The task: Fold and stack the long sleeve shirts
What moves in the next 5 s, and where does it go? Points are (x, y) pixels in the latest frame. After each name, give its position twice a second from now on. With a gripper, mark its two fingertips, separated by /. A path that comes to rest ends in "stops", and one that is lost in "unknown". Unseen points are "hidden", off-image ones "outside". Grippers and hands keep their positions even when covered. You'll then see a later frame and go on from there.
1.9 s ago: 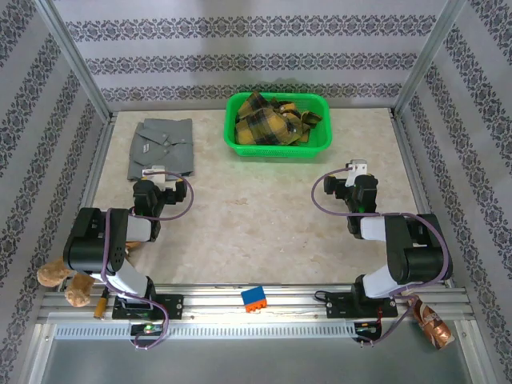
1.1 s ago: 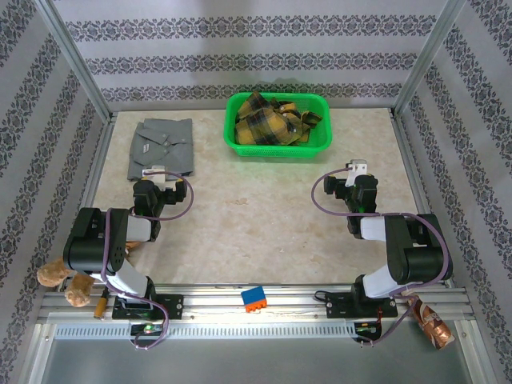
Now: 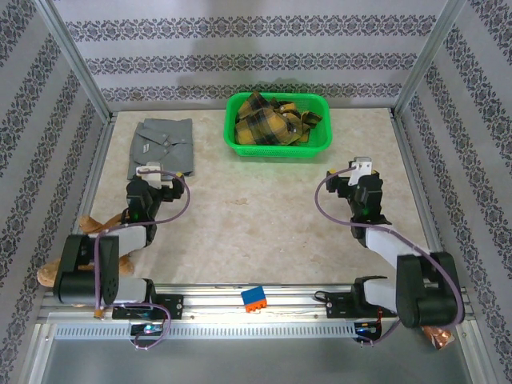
yellow plaid shirt: (274, 122) (274, 122) (274, 122) (274, 122) (274, 122) (280, 103) (276, 76) (282, 112) (260, 159) (245, 187) (234, 204)
robot's left gripper: (150, 172)/(178, 174) (153, 116)/(182, 115) (217, 145)/(244, 147) (216, 169)/(242, 166) (209, 177)/(234, 169) (199, 165)/(221, 153) (208, 82)/(223, 71) (212, 114)/(226, 113) (176, 133)/(197, 125) (141, 163)/(164, 146) (174, 185)/(198, 175)
robot's right gripper: (333, 170)/(362, 170) (321, 141)/(350, 143) (285, 121)/(310, 127) (272, 122)/(293, 127) (281, 119)/(281, 119) (274, 53)/(274, 53) outside (292, 3)/(292, 3) (257, 75)/(258, 75) (177, 197)/(198, 187) (286, 128)/(311, 132)

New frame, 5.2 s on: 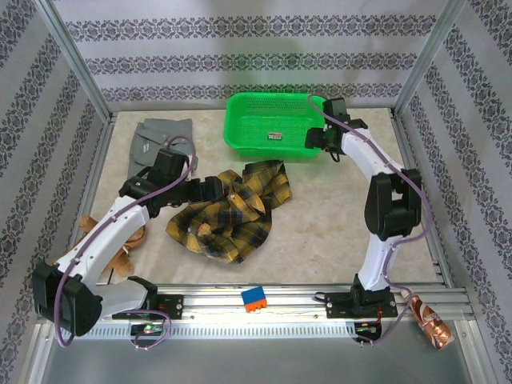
green plastic basket: (278, 125) (287, 124) (297, 122) (301, 128) (302, 129) (309, 129) (349, 133) (389, 136) stops
robot's left gripper: (192, 194)/(218, 189) (198, 187)/(225, 188) (198, 184)/(224, 185) (195, 183)/(221, 183) (191, 181)/(217, 181) (184, 179)/(210, 178) (180, 175)/(206, 172) (208, 175)/(232, 179) (222, 174)/(244, 179) (239, 179)/(242, 179) (228, 174)/(229, 174)
robot's right gripper: (311, 142)/(334, 145) (322, 130)/(331, 132) (325, 146)/(338, 151) (331, 143)/(348, 150) (341, 144)/(361, 150) (348, 161)/(352, 164) (378, 189)/(379, 194) (375, 166)/(377, 184) (345, 159)/(360, 180) (289, 187)/(309, 196) (288, 191)/(289, 191)

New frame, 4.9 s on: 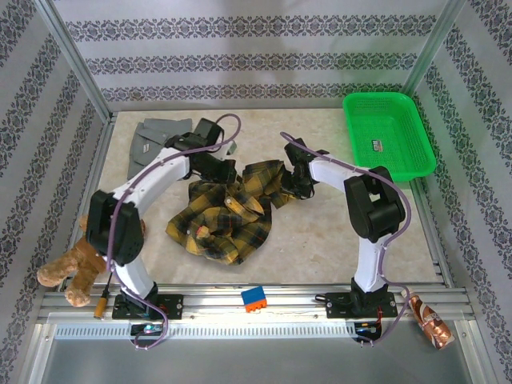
yellow plaid shirt: (230, 210) (232, 197) (250, 147) (246, 100) (219, 169) (210, 192) stops
robot's left gripper: (233, 180)/(233, 180) (199, 144)/(199, 144) (177, 90)/(177, 90) (132, 28)/(133, 28) (80, 154)/(103, 132) (103, 184)/(126, 162) (172, 199)/(197, 190) (183, 174)/(208, 170) (196, 172)/(208, 169) (199, 177)/(200, 176) (184, 182)/(184, 182)
robot's right gripper: (285, 193)/(289, 194) (319, 146)/(320, 147) (375, 57)/(375, 57) outside (152, 183)/(152, 184) (165, 189)/(179, 197) (253, 157)/(269, 159) (242, 179)/(258, 180) (244, 185)/(258, 186) (251, 186)/(251, 186) (288, 173)/(289, 173)

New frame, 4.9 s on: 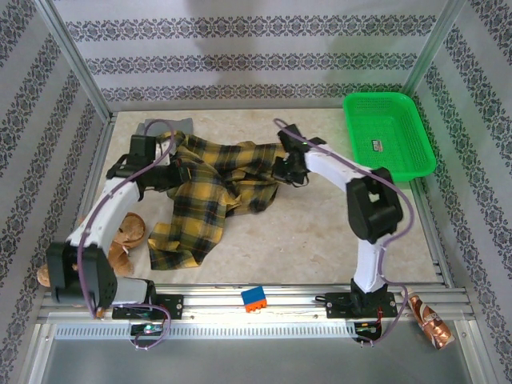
yellow plaid shirt: (211, 192) (206, 194) (205, 196) (205, 197) (206, 197) (211, 197) (218, 198) (224, 199) (225, 200) (230, 198) (240, 181)
robot's left gripper: (188, 176)/(188, 176) (173, 239)/(173, 239) (160, 262)/(169, 253) (174, 179)/(192, 168) (189, 172)/(205, 163) (187, 179)/(201, 168) (183, 148)/(203, 133) (192, 210)/(215, 200) (184, 240)/(209, 230) (182, 242)/(207, 231) (177, 239)/(203, 230)
robot's right gripper: (279, 180)/(280, 180) (312, 183)/(312, 184) (315, 187)/(326, 194) (255, 164)/(272, 160) (283, 169)/(283, 169) (338, 213)/(341, 215) (316, 176)/(335, 187) (275, 155)/(291, 162) (276, 151)/(290, 158) (286, 151)/(286, 151) (317, 97)/(318, 97)

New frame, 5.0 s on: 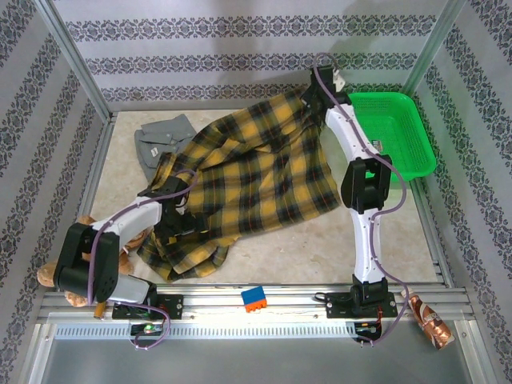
yellow plaid shirt: (240, 181) (246, 182) (250, 183) stops
robot's left gripper: (177, 240)/(203, 231) (177, 194)/(203, 185) (170, 175)/(194, 169) (170, 178)/(193, 172) (164, 162)/(188, 150) (177, 171)/(198, 164) (187, 169)/(207, 163) (185, 163)/(206, 153) (166, 170)/(192, 158) (179, 255)/(196, 241) (186, 258)/(198, 246)
robot's right gripper: (316, 100)/(316, 100) (317, 96)/(332, 106) (324, 195)/(341, 202) (349, 207)/(361, 215) (350, 195)/(364, 206) (315, 193)/(322, 197) (338, 194)/(344, 199) (353, 201)/(360, 208) (306, 174)/(328, 184) (313, 193)/(336, 202) (315, 197)/(338, 207)

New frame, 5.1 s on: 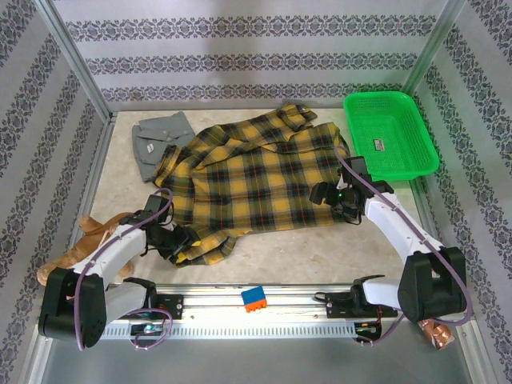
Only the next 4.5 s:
robot's left gripper: (188, 255)/(198, 244) (193, 247)/(193, 246) (191, 240)/(191, 240) (189, 239)/(189, 239) (187, 240)/(188, 239) (182, 227)/(182, 227) (173, 208)/(173, 208) (175, 190)/(175, 190) (176, 188)/(176, 188) (168, 182)/(182, 172)
robot's right gripper: (315, 198)/(338, 207) (329, 204)/(350, 217) (349, 215)/(364, 227) (353, 212)/(363, 219) (356, 212)/(360, 215) (361, 211)/(361, 211) (361, 200)/(361, 200) (354, 183)/(354, 184) (348, 173)/(348, 173) (337, 157)/(351, 165)

